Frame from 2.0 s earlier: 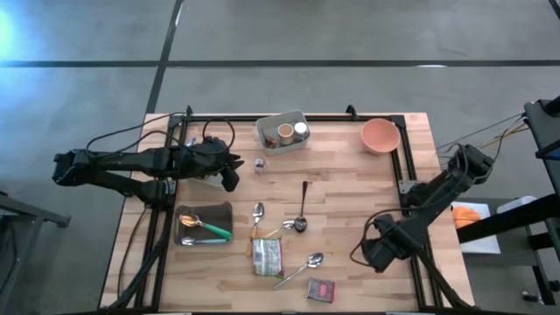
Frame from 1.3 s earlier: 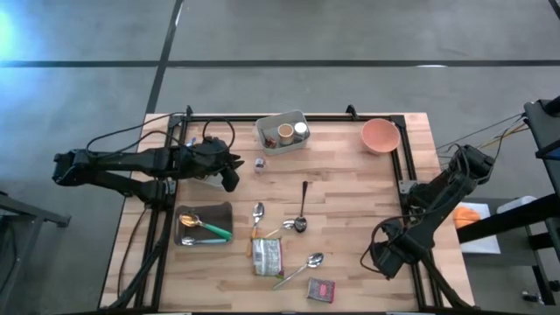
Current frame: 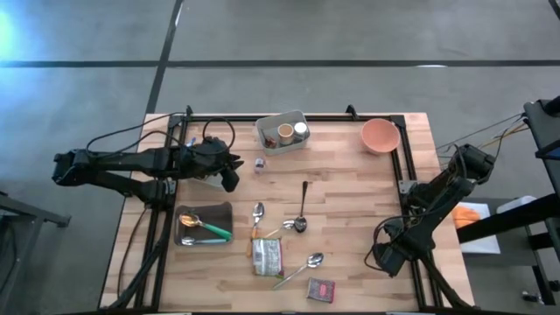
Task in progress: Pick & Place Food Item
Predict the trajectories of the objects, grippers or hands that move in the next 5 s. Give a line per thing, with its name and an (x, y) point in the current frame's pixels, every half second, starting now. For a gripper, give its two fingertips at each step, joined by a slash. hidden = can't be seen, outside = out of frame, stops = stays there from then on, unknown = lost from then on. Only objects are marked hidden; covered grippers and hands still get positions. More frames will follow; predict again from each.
robot's right gripper: (394, 253)/(406, 250) (390, 251)/(401, 249) (374, 248)/(385, 246) (352, 241)/(362, 239) (333, 228)/(341, 225) (328, 216)/(337, 213) (325, 206)/(333, 204) (326, 195)/(335, 195) (328, 188)/(339, 189) stops

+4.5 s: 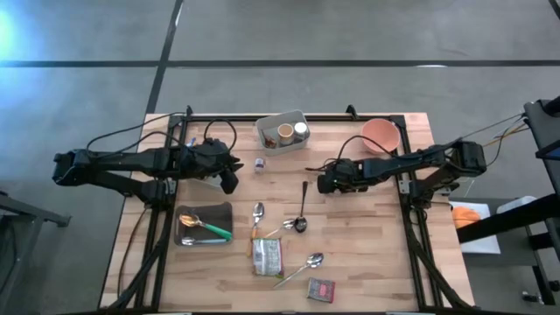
small bottle with pink label: hidden hidden hidden (336, 184) (333, 190) hidden hidden hidden hidden hidden (302, 198)
robot's right gripper: (326, 187)/(337, 187) (326, 186)/(337, 186) (324, 178)/(334, 173) (329, 175)/(327, 162) (342, 180)/(331, 173) (337, 182)/(325, 177) (345, 186)/(333, 182) (343, 190)/(331, 187) (339, 191)/(328, 189) (335, 191)/(326, 188) (319, 193)/(315, 184)

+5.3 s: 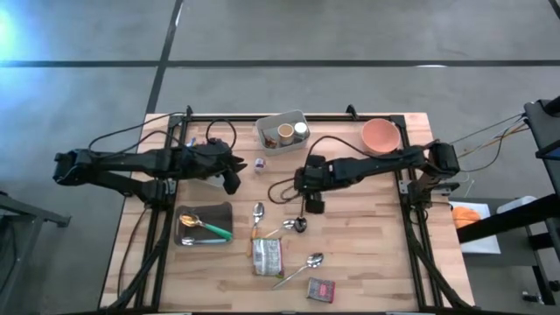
small bottle with pink label: hidden (282, 171) (279, 171) (275, 171) (274, 172) (273, 172) (272, 174) (271, 175) (271, 176) (269, 176) (266, 167)
robot's left gripper: (244, 160)/(247, 165) (262, 167)/(265, 171) (270, 165)/(273, 170) (271, 168)/(273, 186) (270, 164)/(273, 184) (273, 164)/(276, 184) (275, 168)/(275, 181) (273, 173)/(274, 183) (272, 174)/(272, 184) (270, 174)/(271, 184) (265, 167)/(266, 177)
robot's right gripper: (304, 190)/(304, 180) (280, 174)/(283, 163) (278, 173)/(281, 162) (275, 174)/(278, 164) (274, 177)/(276, 166) (272, 178)/(274, 167) stops

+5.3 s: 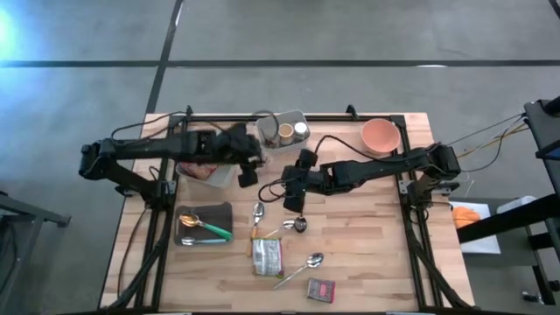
small bottle with pink label: (263, 158) (267, 141) (270, 124) (272, 115) (272, 117) hidden hidden hidden hidden (271, 133) hidden
robot's left gripper: (261, 150)/(264, 160) (254, 121)/(257, 130) (263, 109)/(265, 116) (270, 110)/(272, 118) (271, 115)/(272, 122) (271, 121)/(272, 128) (270, 126)/(271, 132) (270, 128)/(272, 134) (269, 125)/(272, 137) (267, 122)/(271, 135) (263, 118)/(266, 133)
robot's right gripper: (282, 184)/(287, 171) (299, 194)/(305, 181) (315, 195)/(321, 182) (325, 198)/(331, 185) (328, 199)/(334, 187) (323, 200)/(328, 187) stops

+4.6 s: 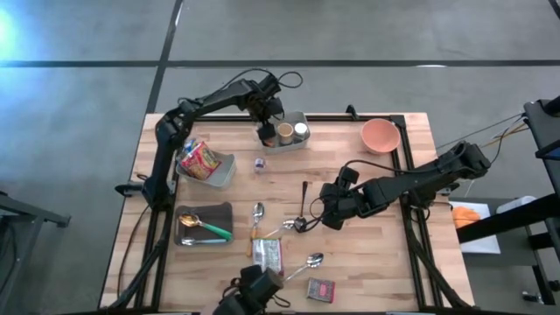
small metal spoon with pale handle: (281, 228) (281, 228) (281, 228) (281, 228) (281, 228) (281, 228) (281, 228) (281, 228) (280, 227) (280, 226) (286, 206)
robot's left gripper: (267, 119)/(270, 133) (263, 117)/(265, 133) (276, 146)/(272, 160) (292, 183)/(285, 192) (294, 193)/(286, 202) (288, 208)/(286, 220) (281, 213)/(282, 224) (280, 220)/(280, 231) (281, 223)/(282, 231) (280, 227)/(280, 227) (291, 207)/(291, 207)
robot's right gripper: (323, 200)/(328, 187) (324, 200)/(329, 187) (324, 202)/(329, 188) (327, 212)/(332, 198) (330, 213)/(334, 198) (329, 213)/(333, 199) (329, 213)/(333, 199) (328, 214)/(332, 199) (328, 214)/(332, 199) (328, 214)/(332, 200) (312, 221)/(314, 205)

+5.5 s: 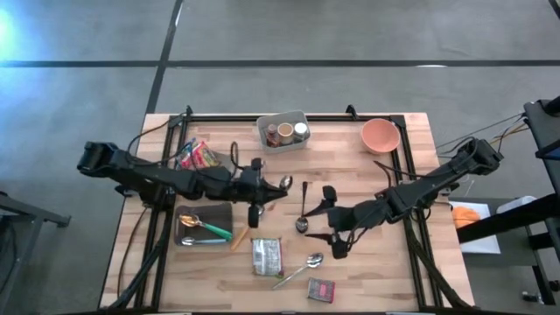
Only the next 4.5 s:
robot's left gripper: (287, 193)/(287, 193) (286, 197)/(286, 197) (286, 198)/(286, 198) (286, 200)/(286, 200) (287, 203)/(286, 206) (280, 202)/(278, 216) (264, 195)/(265, 209) (267, 199)/(265, 206) (270, 201)/(265, 202) (271, 203)/(266, 202)
robot's right gripper: (304, 234)/(302, 217) (285, 211)/(289, 194) (272, 213)/(275, 196) (273, 207)/(273, 203) (274, 207)/(274, 207) (276, 206)/(276, 206) (279, 200)/(279, 200) (276, 207)/(276, 207) (273, 209)/(273, 209) (269, 215)/(269, 215)

